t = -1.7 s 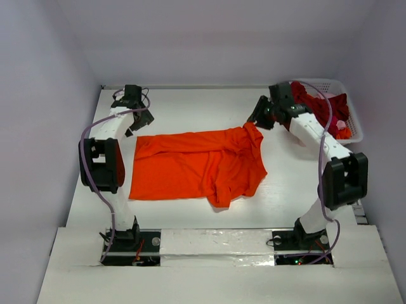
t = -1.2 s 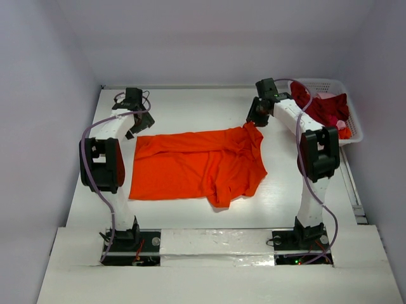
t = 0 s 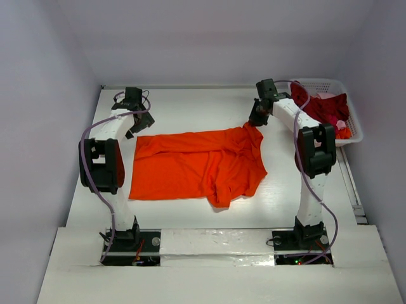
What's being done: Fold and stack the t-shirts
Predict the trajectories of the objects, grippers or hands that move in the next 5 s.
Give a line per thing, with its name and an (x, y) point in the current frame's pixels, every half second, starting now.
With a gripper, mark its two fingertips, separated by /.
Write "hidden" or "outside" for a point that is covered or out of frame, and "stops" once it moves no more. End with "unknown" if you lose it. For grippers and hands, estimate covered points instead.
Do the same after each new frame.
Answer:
robot's left gripper: (133, 136)/(147, 126) (133, 136)/(147, 127) (132, 136)/(147, 127) (132, 135)/(147, 126) (130, 140)/(145, 132) (134, 138)/(145, 131) (137, 141)/(145, 136) stops
robot's right gripper: (251, 124)/(252, 125) (254, 124)/(254, 124) (260, 116)/(260, 116) (257, 119)/(262, 122) (259, 110)/(263, 113) (248, 121)/(251, 122) (243, 123)/(246, 125) (240, 127)/(241, 127) (237, 136)/(237, 136) (235, 145)/(235, 145) (235, 145)/(235, 145)

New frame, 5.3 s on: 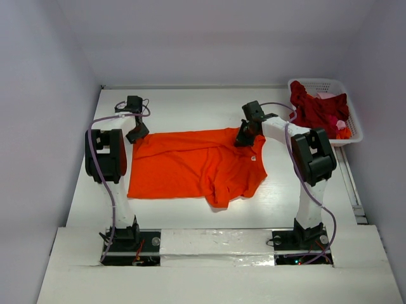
robot's left gripper: (134, 142)/(141, 138) (133, 142)/(139, 138) (131, 142)/(139, 137) (121, 140)/(135, 130) (119, 132)/(137, 117) (138, 117)/(156, 110) (134, 124)/(151, 117) (120, 159)/(137, 146) (119, 156)/(137, 142) (118, 153)/(136, 138) (114, 147)/(132, 133)
robot's right gripper: (235, 146)/(235, 146) (236, 145)/(236, 145) (241, 143)/(241, 143) (248, 137)/(248, 137) (241, 126)/(256, 131) (240, 137)/(258, 139) (235, 135)/(250, 137) (231, 185)/(247, 184) (219, 202)/(232, 202) (211, 201)/(223, 201) (213, 201)/(225, 202)

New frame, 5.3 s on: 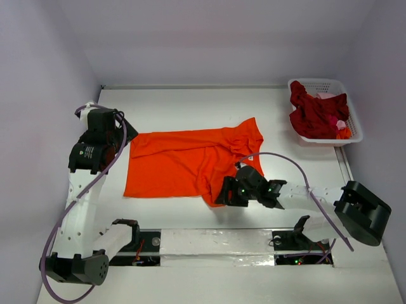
robot's left gripper: (112, 146)/(131, 131) (112, 146)/(131, 131) (112, 146)/(131, 131) (109, 148)/(128, 133) (106, 151)/(126, 135) (123, 174)/(139, 161) (120, 183)/(137, 171) (122, 186)/(135, 177) (122, 188)/(135, 180) (119, 195)/(130, 187) (123, 199)/(134, 192)
robot's right gripper: (215, 202)/(227, 203) (218, 204)/(227, 205) (217, 203)/(223, 204) (221, 204)/(223, 204) (221, 202)/(221, 202) (218, 198)/(218, 198) (215, 197)/(215, 197) (213, 193)/(213, 193) stops

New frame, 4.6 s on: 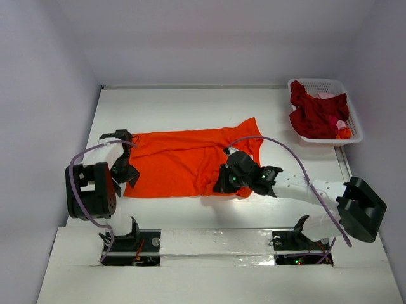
robot's left gripper: (119, 195)/(131, 188) (123, 199)/(134, 192) (126, 197)/(132, 193) (124, 197)/(129, 194) (119, 193)/(124, 190) (121, 195)/(127, 191) (124, 196)/(129, 192) (127, 195)/(129, 194) (126, 185)/(127, 184) (126, 184)/(127, 183) (124, 176)/(125, 175)
robot's right gripper: (213, 190)/(213, 190) (213, 190)/(213, 190) (213, 190)/(213, 190) (213, 190)/(213, 190) (213, 190)/(213, 190) (213, 190)/(213, 190) (213, 190)/(213, 190) (213, 190)/(213, 190) (216, 186)/(216, 186) (228, 170)/(228, 170) (236, 168)/(236, 168)

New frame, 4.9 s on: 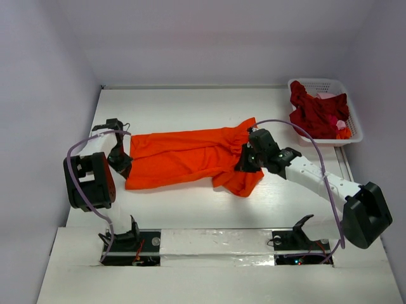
robot's left gripper: (125, 178)/(127, 177) (122, 175)/(123, 174) (121, 171)/(122, 170) (122, 169)/(123, 168) (122, 159)/(123, 158) (122, 156)/(123, 155) (123, 155)/(124, 154) (125, 156)/(126, 155) (126, 153)/(127, 152) (126, 152)/(127, 151) (124, 148)/(126, 147)
robot's right gripper: (235, 169)/(235, 169) (240, 166)/(240, 166) (244, 163)/(244, 163) (245, 162)/(245, 162) (243, 162)/(243, 162) (242, 157)/(242, 157) (245, 156)/(245, 156) (243, 153)/(243, 153) stops

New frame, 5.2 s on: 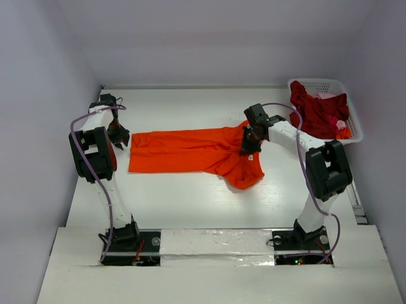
robot's left gripper: (122, 149)/(126, 146) (121, 142)/(123, 140) (128, 151)/(132, 147) (137, 155)/(140, 152) (139, 158)/(142, 155) stops
robot's right gripper: (242, 154)/(242, 154) (241, 153)/(241, 153) (241, 153)/(241, 153) (240, 151)/(240, 151) (239, 148)/(239, 148) (243, 149)/(243, 149) (246, 141)/(246, 141) (249, 138)/(256, 140) (241, 136)/(245, 137) (233, 153)/(237, 153) (227, 155)/(231, 156)

